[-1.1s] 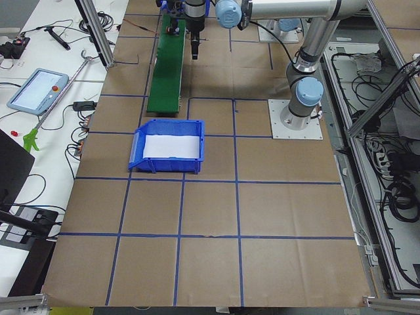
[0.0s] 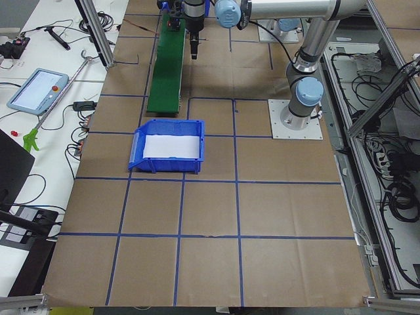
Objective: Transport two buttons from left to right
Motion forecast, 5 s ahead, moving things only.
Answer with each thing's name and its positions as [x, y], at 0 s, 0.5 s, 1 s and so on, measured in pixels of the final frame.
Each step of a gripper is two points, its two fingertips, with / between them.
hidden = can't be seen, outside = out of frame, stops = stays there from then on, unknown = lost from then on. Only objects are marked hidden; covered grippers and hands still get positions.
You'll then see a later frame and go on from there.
robot's right gripper: [179, 30]/[180, 26] [175, 17]/[176, 13] outside outside outside outside [184, 0]/outside [185, 2]/outside [184, 1]/outside outside outside

